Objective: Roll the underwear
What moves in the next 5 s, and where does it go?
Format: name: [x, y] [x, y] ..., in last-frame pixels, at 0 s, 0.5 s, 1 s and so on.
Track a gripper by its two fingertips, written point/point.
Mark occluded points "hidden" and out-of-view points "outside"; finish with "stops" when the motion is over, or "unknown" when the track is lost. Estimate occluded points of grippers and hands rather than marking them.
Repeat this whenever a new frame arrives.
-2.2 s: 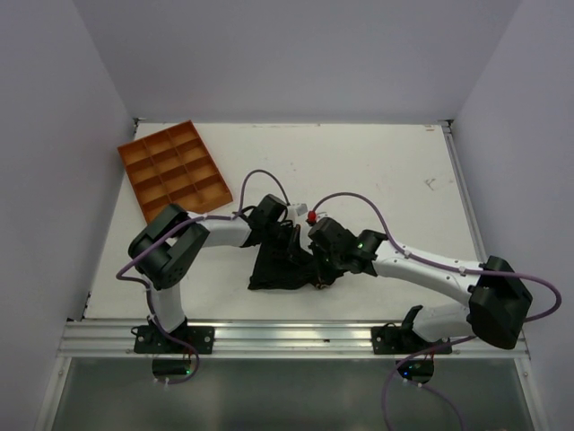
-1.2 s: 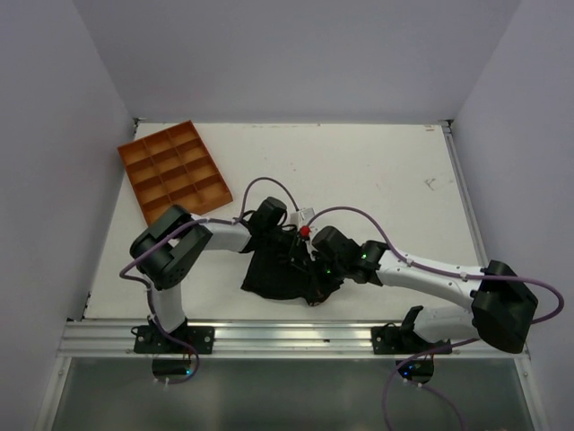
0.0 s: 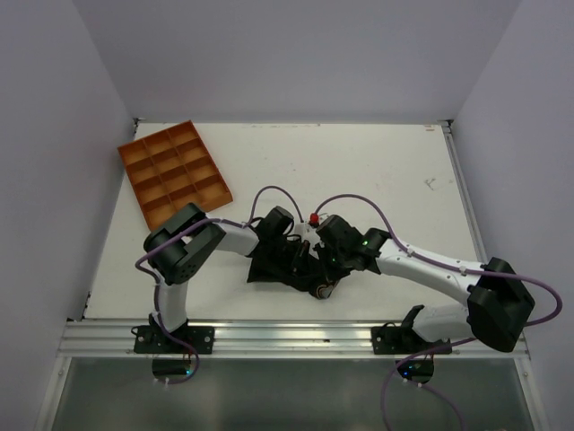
black underwear: [289, 270] [287, 265] [285, 262] [284, 261] [286, 257] [288, 257] [289, 262] stops
robot's left gripper: [313, 283]/[313, 283] [312, 271]/[313, 271] [308, 260]/[311, 260] [309, 242]/[310, 242] [312, 254]/[312, 254] [312, 256]/[312, 256] [312, 257]/[312, 257] [312, 256]/[312, 256] [305, 240]/[309, 241] [271, 227]/[279, 228] [239, 255]/[254, 253]
robot's right gripper: [324, 277]/[324, 277] [323, 277]/[324, 277] [322, 278]/[322, 278] [322, 277]/[322, 277] [324, 265]/[324, 265] [329, 259]/[333, 257] [325, 256]/[335, 251] [325, 257]/[334, 253] [324, 265]/[332, 263] [319, 260]/[328, 257] [302, 296]/[312, 286]

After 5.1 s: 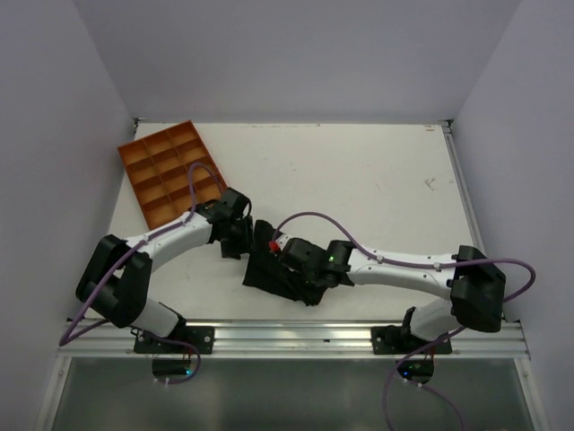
robot's left gripper: [240, 256]/[254, 254] [240, 259]/[254, 256] [274, 221]/[276, 221] [319, 248]/[319, 248] [322, 264]/[322, 264] [329, 265]/[329, 265] [331, 278]/[331, 278] stops
robot's right gripper: [303, 298]/[313, 288] [307, 305]/[316, 293] [316, 298]/[317, 297] [318, 303]/[319, 302] [319, 305]/[320, 304] [321, 308]/[323, 307] [326, 301]/[327, 300] [334, 284]/[337, 283] [333, 285]/[343, 277] [330, 284]/[344, 275] [326, 283]/[340, 275]

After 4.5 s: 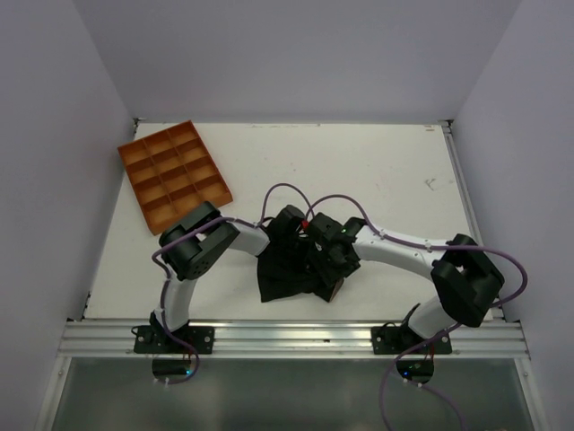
black underwear: [294, 270] [293, 270] [293, 270] [293, 266] [293, 264] [296, 267] [302, 263] [307, 259] stops
robot's left gripper: [327, 279]/[327, 279] [327, 280]/[327, 280] [327, 280]/[327, 280] [322, 273]/[326, 274] [283, 229]/[295, 230] [253, 247]/[266, 248] [277, 241]/[279, 242] [296, 227]/[296, 227] [285, 218]/[298, 220] [281, 228]/[293, 228] [293, 234]/[301, 236]
robot's right gripper: [330, 284]/[344, 275] [326, 283]/[340, 275] [325, 282]/[338, 276] [327, 283]/[332, 281] [326, 282]/[330, 281] [330, 287]/[335, 286] [333, 289]/[337, 289] [335, 293]/[340, 292] stops

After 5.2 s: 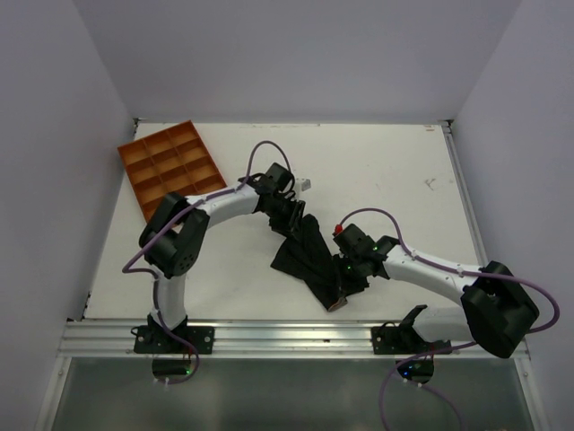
robot's left gripper: [294, 237]/[301, 239] [297, 241]/[297, 241] [311, 225]/[311, 225] [320, 221]/[320, 221] [304, 222]/[310, 224] [294, 225]/[301, 227] [292, 237]/[293, 237] [281, 233]/[290, 236] [259, 264]/[270, 265] [274, 269]/[283, 270] [288, 248]/[288, 248]

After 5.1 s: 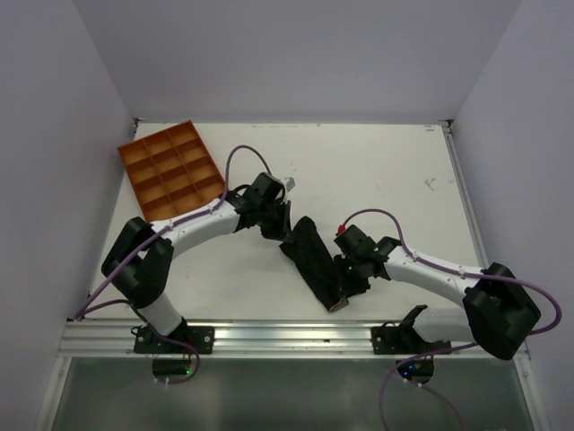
black underwear: [316, 261] [317, 261] [318, 262] [320, 264] [320, 264] [305, 247] [297, 239] [298, 240] stops
robot's left gripper: [292, 240]/[292, 240] [305, 229]/[305, 229] [314, 226]/[315, 226] [294, 222]/[303, 224] [297, 245]/[303, 246] [282, 219]/[286, 218] [300, 229]/[302, 229] [302, 238]/[304, 238] [303, 235]/[308, 235] [297, 224]/[303, 225] [298, 222]/[304, 223]
robot's right gripper: [336, 297]/[342, 296] [336, 297]/[342, 296] [336, 297]/[344, 296] [338, 299]/[346, 299] [339, 301]/[346, 301] [316, 279]/[322, 280] [301, 269]/[309, 272] [309, 271]/[320, 274] [317, 273]/[324, 275] [320, 275]/[325, 276] [319, 275]/[330, 278]

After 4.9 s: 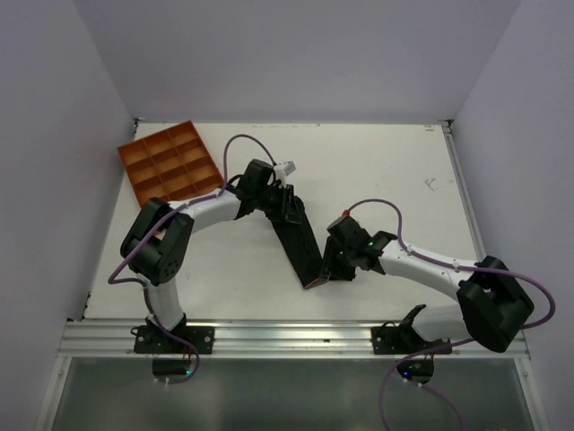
robot's left gripper: [297, 220]/[302, 221] [307, 235]/[312, 236] [309, 234]/[314, 235] [309, 235]/[313, 235] [309, 234]/[313, 235] [307, 233]/[313, 234] [298, 222]/[305, 223] [290, 216]/[298, 217] [281, 227]/[289, 228] [280, 224]/[288, 225] [281, 221]/[290, 221]
robot's right gripper: [319, 274]/[329, 277] [321, 271]/[333, 273] [307, 270]/[307, 270] [294, 267]/[294, 267] [301, 284]/[301, 284] [300, 284]/[300, 284] [301, 280]/[301, 280] [301, 269]/[301, 269] [305, 279]/[305, 279] stops

